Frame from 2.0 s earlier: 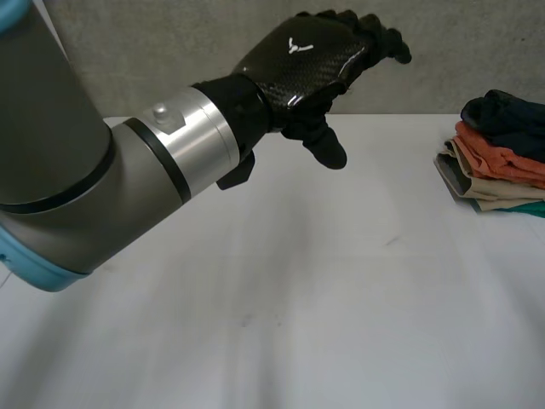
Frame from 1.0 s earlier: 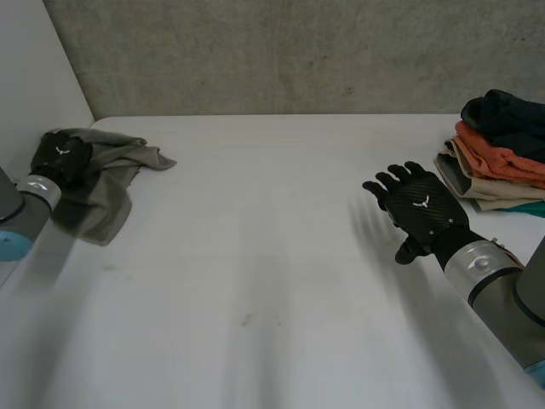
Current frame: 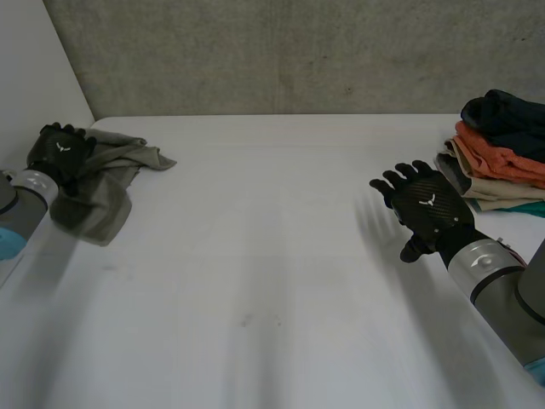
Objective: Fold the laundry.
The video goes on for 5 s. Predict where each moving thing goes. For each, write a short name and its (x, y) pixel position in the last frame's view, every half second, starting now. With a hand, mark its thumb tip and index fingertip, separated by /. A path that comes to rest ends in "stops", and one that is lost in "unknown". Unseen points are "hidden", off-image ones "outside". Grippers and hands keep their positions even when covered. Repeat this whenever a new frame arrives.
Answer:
grey towel: (99, 177) (104, 169) (285, 217) (298, 274) (295, 274) (298, 274) (292, 260) (286, 246) (281, 239) (281, 237) (298, 249)
left robot hand: (73, 191)/(93, 141) (88, 153)/(94, 124) (283, 198)/(300, 165) (204, 211)/(236, 131) (145, 229)/(169, 187) (158, 216)/(173, 196) (160, 223)/(173, 202) (161, 230)/(173, 208) (158, 228)/(168, 206) (140, 222)/(149, 200) (112, 222)/(123, 200)
right robot hand: (406, 257)/(372, 183) (405, 265)/(372, 193) (422, 245)/(406, 182) (434, 265)/(406, 187) (360, 386)/(307, 299) (358, 345)/(334, 307) (387, 303)/(355, 252) (417, 261)/(376, 198) (417, 252)/(383, 209) (440, 215)/(421, 195) (492, 203)/(471, 179)

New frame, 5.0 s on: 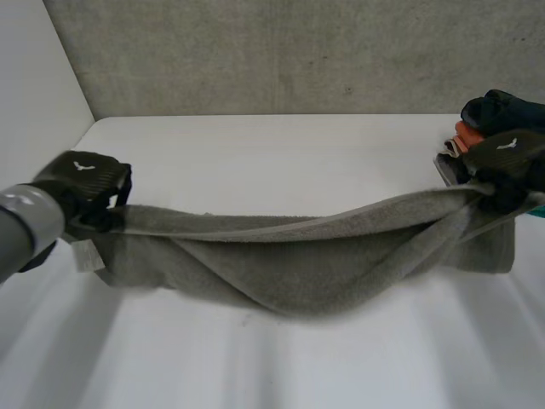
grey towel: (298, 249) (260, 36) (285, 196) (282, 197) (278, 176) (275, 188) (273, 211) (271, 233) (274, 230) (277, 226) (283, 225)
left robot hand: (112, 222)/(123, 200) (90, 29)/(99, 9) (167, 204)/(175, 177) (158, 196)/(165, 170) (87, 142)/(95, 116) (84, 177)/(92, 150) (102, 236)/(109, 210) (119, 295)/(126, 269) (130, 243)/(140, 203) (142, 191)/(154, 137) (148, 172)/(164, 106)
right robot hand: (492, 203)/(471, 179) (482, 43)/(475, 15) (414, 212)/(401, 189) (404, 216)/(390, 192) (514, 112)/(492, 78) (514, 137)/(490, 104) (478, 202)/(454, 172) (443, 268)/(419, 240) (437, 228)/(416, 189) (431, 189)/(413, 139) (438, 181)/(422, 131)

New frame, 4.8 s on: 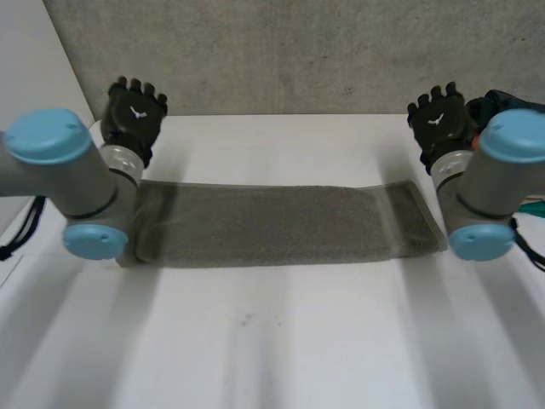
grey towel: (279, 224) (287, 226) (292, 228) (285, 232) (281, 236) (287, 241) (293, 246) (298, 251) (301, 254) (304, 254) (304, 244)
left robot hand: (148, 160)/(163, 97) (147, 190)/(167, 119) (144, 213)/(168, 135) (134, 210)/(157, 126) (130, 211)/(152, 122) (151, 226)/(173, 140) (172, 241)/(194, 157) (210, 222)/(230, 133) (261, 245)/(270, 160) (269, 268)/(279, 188) (272, 248)/(296, 166)
right robot hand: (427, 165)/(411, 108) (454, 204)/(439, 166) (451, 234)/(437, 210) (331, 234)/(311, 206) (236, 234)/(213, 206) (243, 231)/(220, 222) (250, 228)/(227, 238) (283, 230)/(258, 194) (323, 262)/(295, 186) (344, 269)/(314, 201) (347, 254)/(319, 192)

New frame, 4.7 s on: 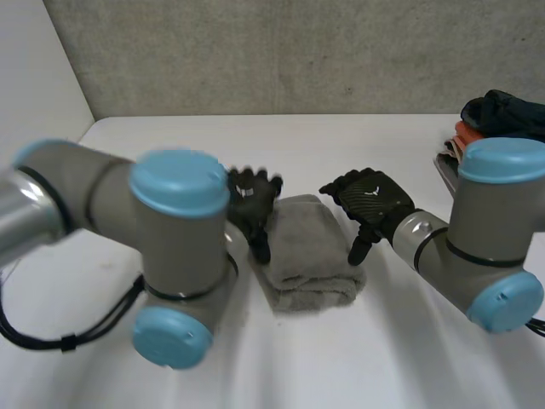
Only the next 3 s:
grey towel: (305, 254) (304, 238) (303, 222) (306, 199) (387, 113) (513, 55) (530, 115)
left robot hand: (264, 260)/(278, 180) (277, 240)/(308, 157) (290, 221)/(339, 133) (297, 212)/(357, 123) (297, 208)/(357, 116) (295, 207)/(356, 112) (294, 223)/(353, 132)
right robot hand: (353, 261)/(322, 190) (342, 250)/(316, 194) (330, 240)/(311, 198) (328, 220)/(310, 185) (413, 134)/(396, 99) (532, 36)/(519, 4) outside

